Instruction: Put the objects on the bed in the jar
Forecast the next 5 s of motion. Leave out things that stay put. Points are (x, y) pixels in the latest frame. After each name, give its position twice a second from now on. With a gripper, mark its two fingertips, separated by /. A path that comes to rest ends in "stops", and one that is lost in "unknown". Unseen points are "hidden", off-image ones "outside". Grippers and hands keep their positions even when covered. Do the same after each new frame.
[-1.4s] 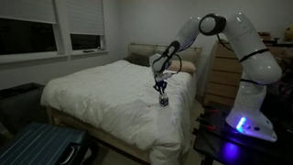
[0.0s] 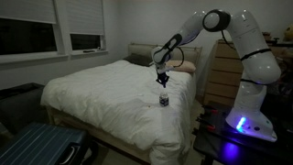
gripper: (165, 88)/(165, 88) (166, 84)/(166, 84) (167, 87)/(167, 87) (168, 89)/(165, 90) (168, 90)/(161, 92) (167, 92)/(160, 94) (167, 93)/(162, 94) (167, 94)/(163, 95) (165, 95)/(165, 95) (163, 92)/(163, 92) (160, 87)/(159, 87)

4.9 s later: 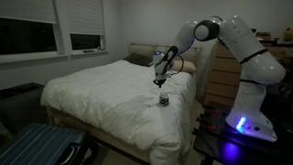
gripper: (160, 87)/(160, 87) (159, 85)/(158, 85) (159, 87)/(159, 88) (162, 89)/(162, 89) (163, 91)/(163, 91) (163, 93)/(163, 94) (164, 95)/(162, 95) (162, 95)/(162, 95) (162, 92)/(162, 92) (162, 84)/(161, 84) (162, 79)/(160, 80)

